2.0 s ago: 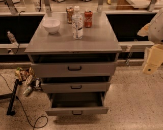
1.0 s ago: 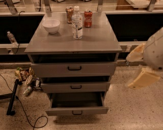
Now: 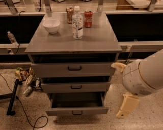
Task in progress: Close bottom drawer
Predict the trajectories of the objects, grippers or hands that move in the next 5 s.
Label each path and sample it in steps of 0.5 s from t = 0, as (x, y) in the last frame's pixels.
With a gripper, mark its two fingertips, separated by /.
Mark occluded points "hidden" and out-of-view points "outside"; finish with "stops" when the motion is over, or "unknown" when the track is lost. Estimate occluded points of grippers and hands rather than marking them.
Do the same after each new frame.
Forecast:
robot gripper with yellow fingers: (111, 65)/(117, 117) (110, 76)/(113, 109) (108, 91)/(108, 99) (107, 93)/(107, 100) (106, 95)/(106, 101) (104, 99)/(104, 103) (102, 104)/(102, 107) (101, 106)/(101, 108) (99, 107)/(100, 109) (97, 107)/(98, 110) (95, 108)/(96, 111)

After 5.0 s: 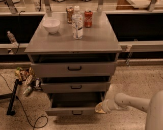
gray drawer with black handle: (77, 104) (77, 104) (77, 104) (77, 104) (77, 104) (77, 104) (77, 103) (77, 101) (77, 100) (77, 98) (77, 96)
robot gripper with yellow fingers: (95, 108)/(96, 111) (95, 109)/(96, 112) (96, 110)/(96, 113) (96, 111)/(96, 113) (95, 112)/(96, 114) (95, 111)/(96, 113) (95, 110)/(96, 113) (95, 108)/(96, 111) (95, 107)/(96, 110) (95, 104)/(95, 107) (95, 101)/(96, 103)

